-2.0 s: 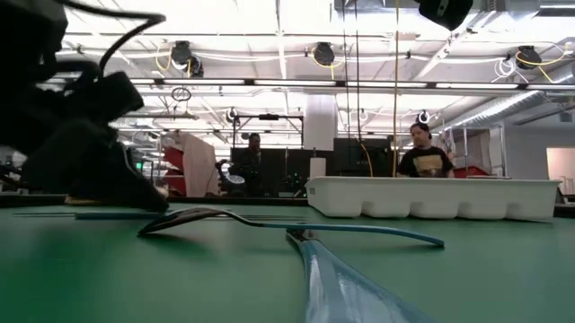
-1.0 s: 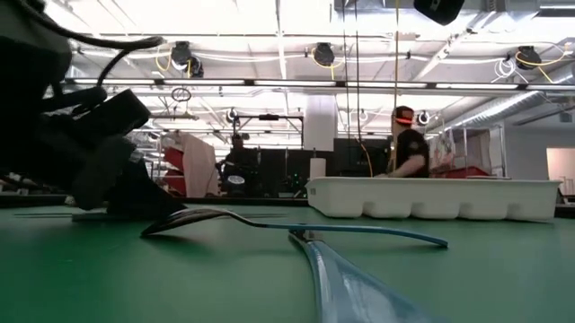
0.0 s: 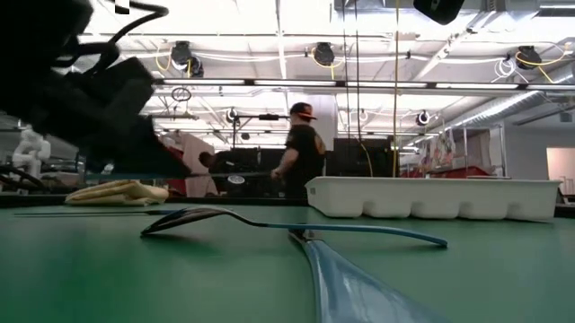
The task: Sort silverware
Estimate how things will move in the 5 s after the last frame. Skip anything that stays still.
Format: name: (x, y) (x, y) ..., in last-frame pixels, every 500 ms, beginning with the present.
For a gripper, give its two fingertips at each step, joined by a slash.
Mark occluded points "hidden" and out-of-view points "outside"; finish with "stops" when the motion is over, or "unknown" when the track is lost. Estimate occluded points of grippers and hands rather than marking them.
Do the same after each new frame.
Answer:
blue-handled knife: (174, 176) (246, 117) (301, 97) (335, 116) (347, 132) (354, 145) hidden hidden hidden hidden hidden
robot's left gripper: (185, 177)/(187, 176) (260, 110)/(262, 108) (298, 106)/(301, 104) (352, 115)/(354, 112) (340, 151)/(342, 148) (361, 155)/(362, 151) (361, 164)/(367, 153) (370, 114)/(380, 103) (242, 105)/(252, 101) (145, 80)/(156, 76) (103, 56)/(112, 51)
robot's right gripper: outside (424, 39)/(424, 39) (445, 46)/(445, 46) (453, 44)/(453, 44) (458, 44)/(458, 44) (460, 42)/(460, 42) (460, 40)/(460, 40) (471, 30)/(471, 30) (466, 15)/(466, 15) (296, 37)/(295, 42) (206, 121)/(207, 124)

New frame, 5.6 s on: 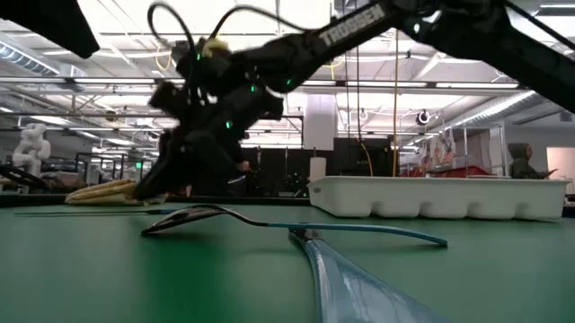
blue-handled knife: (121, 214) (121, 214) (121, 214) (128, 213) (161, 211) (169, 211) stops
robot's left gripper: (91, 56)/(98, 51) (83, 78)/(91, 75) (81, 77)/(89, 74) (78, 76)/(86, 73) (82, 74)/(89, 71) (86, 73)/(93, 70) (71, 117)/(79, 114) (76, 114)/(85, 111) (85, 110)/(93, 105) (92, 116)/(100, 113) (89, 135)/(98, 133)
robot's right gripper: (138, 189)/(137, 185) (156, 256)/(154, 253) (159, 264)/(158, 261) (154, 256)/(154, 256) (164, 202)/(164, 202) (179, 190)/(180, 190) (212, 165)/(211, 176) (272, 74)/(265, 86) (306, 64)/(305, 74) (216, 106)/(216, 109) (179, 168)/(177, 168)

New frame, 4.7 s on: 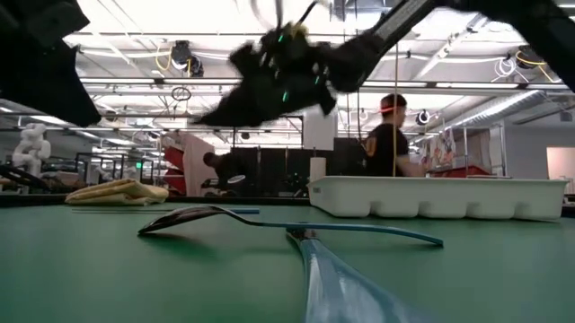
blue-handled knife: (169, 211) (167, 211) (167, 210) (173, 210) (173, 210) (174, 210) (179, 208) (197, 199) (240, 164) (292, 137) (370, 142)
robot's left gripper: (90, 124)/(99, 121) (88, 140)/(97, 139) (89, 140)/(98, 139) (88, 140)/(98, 139) (88, 144)/(97, 143) (88, 144)/(97, 144) (88, 144)/(97, 143) (91, 142)/(99, 141) (95, 139)/(104, 138) stops
robot's right gripper: (188, 116)/(187, 118) (174, 182)/(173, 182) (173, 218)/(174, 218) (175, 182)/(179, 184) (185, 244)/(191, 243) (186, 251)/(189, 249) (186, 231)/(186, 231) (189, 194)/(189, 194) (218, 158)/(218, 158) (284, 129)/(284, 129) (366, 140)/(366, 140)

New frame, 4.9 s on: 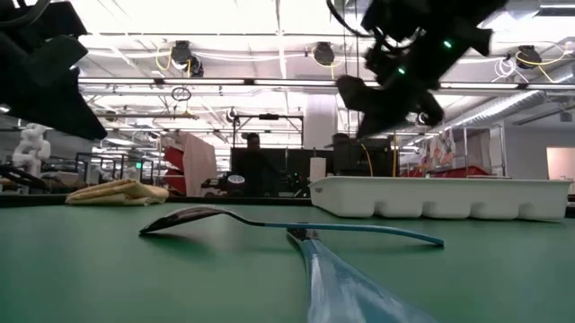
blue-handled knife: (364, 139) (395, 152) hidden hidden hidden hidden hidden hidden hidden hidden hidden
blue-handled spoon: (286, 225) (286, 225) (286, 225) (286, 225) (286, 225) (286, 225) (286, 225) (297, 225) (301, 122) (339, 82) (403, 100)
robot's left gripper: (97, 137)/(105, 136) (98, 136)/(106, 136) (98, 136)/(106, 136) (98, 137)/(106, 136) (101, 141)/(107, 141) (123, 145)/(122, 145) (122, 146)/(123, 144) (124, 144)/(126, 142) (125, 143)/(127, 141) (128, 140)/(130, 136) (129, 140)/(130, 137)
robot's right gripper: (357, 136)/(357, 136) (381, 154)/(381, 154) (379, 180)/(379, 181) (368, 189)/(373, 191) (350, 131)/(367, 139) (265, 21)/(278, 49) (223, 163)/(251, 180) (257, 256)/(281, 257) (261, 210)/(261, 210) (377, 48)/(377, 48) (389, 107)/(389, 107)

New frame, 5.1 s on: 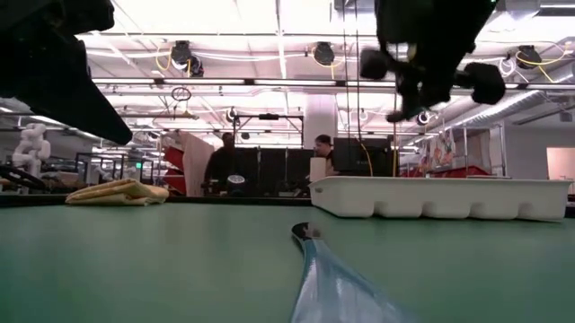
blue-handled spoon: (416, 104) (406, 129) (388, 107) (400, 5) hidden hidden hidden hidden hidden hidden (388, 38)
robot's left gripper: (129, 140)/(130, 137) (130, 139)/(130, 137) (171, 128)/(177, 119) outside outside outside outside outside outside outside (331, 35)/(331, 35)
robot's right gripper: (402, 117)/(402, 117) (406, 140)/(406, 140) (373, 126)/(373, 126) (382, 2)/(382, 2) outside outside outside outside outside outside outside

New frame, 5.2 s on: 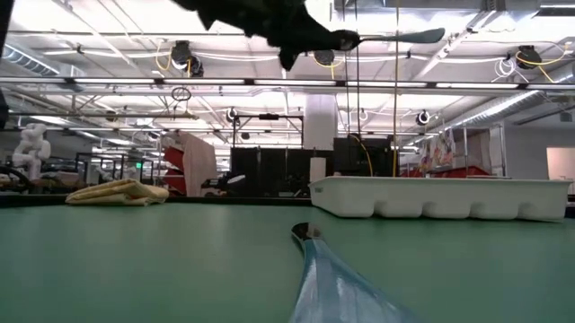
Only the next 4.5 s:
blue-handled spoon: (388, 38) (402, 89) (398, 148) (406, 161) (407, 173) (402, 179) (400, 180) (402, 180) hidden hidden
robot's left gripper: (335, 44)/(335, 44) (363, 84)/(363, 84) (369, 132)/(369, 132) (387, 129)/(387, 129) (384, 156)/(384, 156) (381, 164)/(382, 164) (388, 160)/(389, 161) (388, 160)/(389, 161) (386, 165)/(388, 167) (363, 164)/(367, 166)

